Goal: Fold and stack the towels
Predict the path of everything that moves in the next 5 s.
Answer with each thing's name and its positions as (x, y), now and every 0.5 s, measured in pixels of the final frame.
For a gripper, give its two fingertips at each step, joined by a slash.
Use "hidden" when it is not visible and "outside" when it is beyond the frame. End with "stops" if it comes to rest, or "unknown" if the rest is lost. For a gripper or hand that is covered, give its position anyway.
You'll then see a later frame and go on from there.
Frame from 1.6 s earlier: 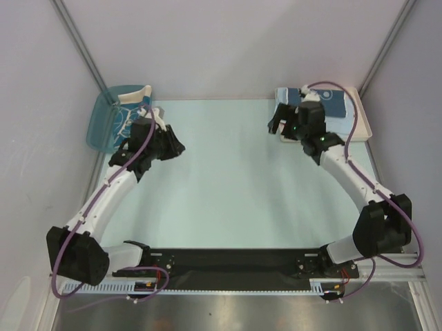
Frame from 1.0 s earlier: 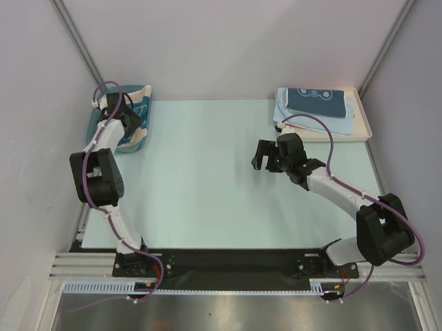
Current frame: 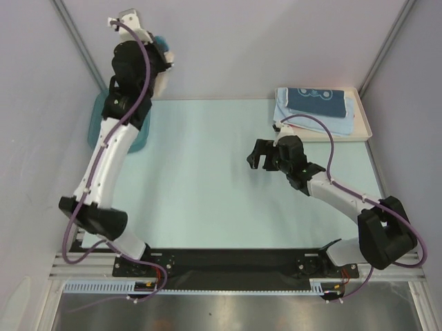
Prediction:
teal and beige Doraemon towel: (153, 70) (178, 115) (202, 160) (206, 171) (203, 170) stops
robot's left gripper: (159, 45)/(159, 45) (209, 123)/(209, 123) (174, 166)/(185, 160) (166, 156)/(179, 150) (172, 186)/(184, 181) (164, 190)/(176, 183) (160, 191)/(171, 183) (161, 189)/(170, 183) (167, 185)/(169, 183) (171, 177)/(171, 177) (166, 148)/(166, 148)
robot's right gripper: (249, 158)/(268, 158) (252, 155)/(274, 155) (245, 179)/(265, 179) (244, 174)/(261, 176) (238, 171)/(252, 174) (242, 173)/(247, 174) (244, 171)/(245, 171) (245, 171)/(246, 171) (247, 167)/(248, 168) (251, 162)/(252, 163) (248, 142)/(249, 142)

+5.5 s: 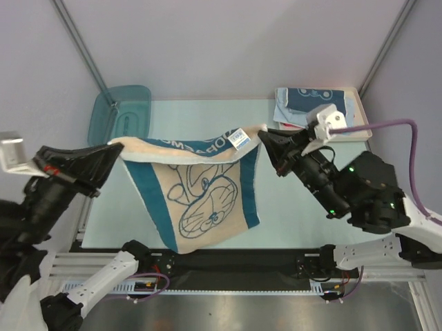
teal and beige Doraemon towel: (197, 185) (178, 187) (210, 159) (209, 145) (202, 158) (226, 146) (221, 148) (218, 145) (221, 166) stops
robot's left gripper: (121, 140)/(121, 140) (87, 143)/(87, 143) (131, 96)/(131, 96) (112, 92)/(112, 92) (102, 95)/(102, 95) (156, 60)/(156, 60) (170, 61)/(170, 61) (174, 68)/(174, 68) (179, 118)/(179, 118) (182, 136)/(182, 136) (183, 155)/(183, 155)
robot's right gripper: (260, 129)/(262, 128) (256, 127)/(259, 126) (303, 74)/(306, 73) (303, 72)/(305, 71) (302, 74)/(304, 73) (289, 22)/(291, 22) (261, 61)/(262, 61) (259, 68)/(259, 68) (259, 109)/(260, 109) (263, 129)/(264, 129) (263, 155)/(263, 155)

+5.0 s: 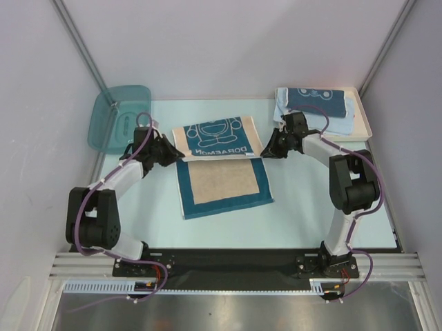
robot's left gripper: (183, 155)/(183, 155) (181, 162)/(181, 162) (183, 175)/(183, 175) (182, 175)/(182, 175) (182, 183)/(182, 183) (181, 185)/(181, 185) (185, 192)/(185, 192) (185, 194)/(185, 194) (186, 202)/(186, 202) stops
robot's right gripper: (263, 155)/(263, 155) (261, 159)/(262, 159) (262, 170)/(263, 170) (263, 168)/(264, 168) (263, 170)/(264, 170) (264, 171)/(265, 171) (266, 178)/(267, 178) (266, 181)/(267, 181) (267, 192)/(268, 192) stops

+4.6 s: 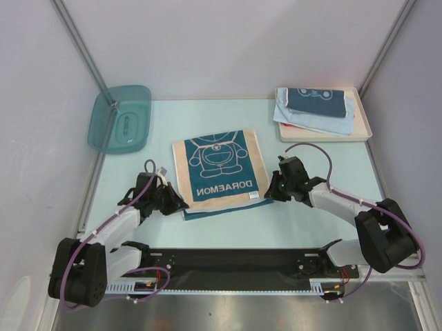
robot's left gripper: (188, 206)/(188, 206) (187, 203)/(187, 203) (187, 205)/(187, 205) (185, 205)/(189, 203) (182, 190)/(187, 187) (183, 151)/(188, 147) (181, 148)/(185, 145) (172, 149)/(179, 145) (171, 150)/(179, 146) (173, 148)/(179, 145) (179, 142)/(181, 140)
robot's right gripper: (266, 196)/(267, 196) (267, 194)/(268, 194) (268, 197)/(268, 197) (267, 194)/(276, 196) (264, 165)/(272, 167) (240, 134)/(245, 136) (245, 135)/(250, 137) (254, 130)/(260, 132) (253, 130)/(260, 131) (250, 131)/(256, 132) (256, 132)/(256, 132)

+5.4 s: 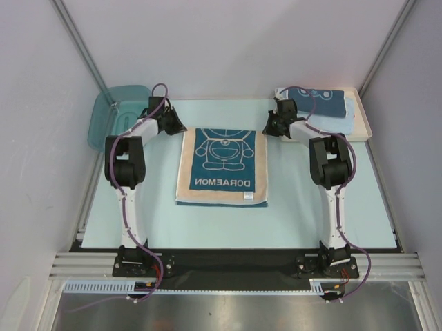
teal and beige Doraemon towel: (223, 168) (223, 163) (222, 167) (222, 175) (222, 178) stops
robot's left gripper: (185, 130)/(185, 130) (187, 123)/(187, 123) (181, 131)/(181, 131) (180, 160)/(180, 160) (176, 165)/(176, 165) (175, 170)/(175, 170) (175, 174)/(175, 174) (175, 178)/(175, 178) (173, 181)/(175, 179) (175, 174)/(178, 172) (183, 193)/(185, 192)
robot's right gripper: (265, 132)/(265, 132) (267, 123)/(267, 123) (267, 135)/(267, 135) (270, 155)/(270, 155) (268, 164)/(268, 164) (269, 173)/(269, 173) (269, 178)/(269, 178) (268, 181)/(268, 181) (269, 181)/(274, 182) (267, 181)/(273, 182) (262, 197)/(266, 198)

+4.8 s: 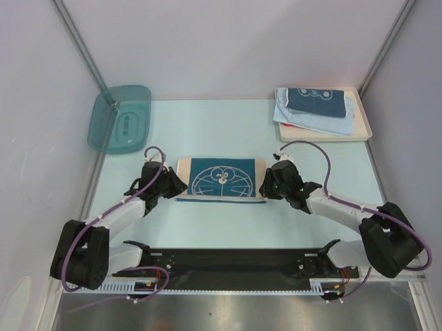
teal and beige Doraemon towel: (222, 181) (222, 181) (222, 181) (224, 180) (225, 179) (227, 178) (233, 159) (250, 133) (268, 110) (284, 90) (285, 84)
robot's left gripper: (184, 187)/(186, 186) (183, 194)/(184, 193) (182, 192)/(184, 191) (183, 192)/(184, 191) (183, 186)/(185, 185) (182, 173)/(184, 172) (180, 160)/(182, 159) (182, 163)/(184, 163) (184, 164)/(186, 164) (186, 166)/(188, 165) (187, 167)/(189, 167)
robot's right gripper: (260, 190)/(265, 190) (264, 200)/(270, 200) (270, 179)/(279, 182) (263, 176)/(272, 180) (255, 174)/(263, 176) (259, 174)/(259, 174) (263, 132)/(263, 132) (275, 103)/(275, 103) (279, 82)/(279, 82) (295, 57)/(295, 57) (296, 48)/(296, 48)

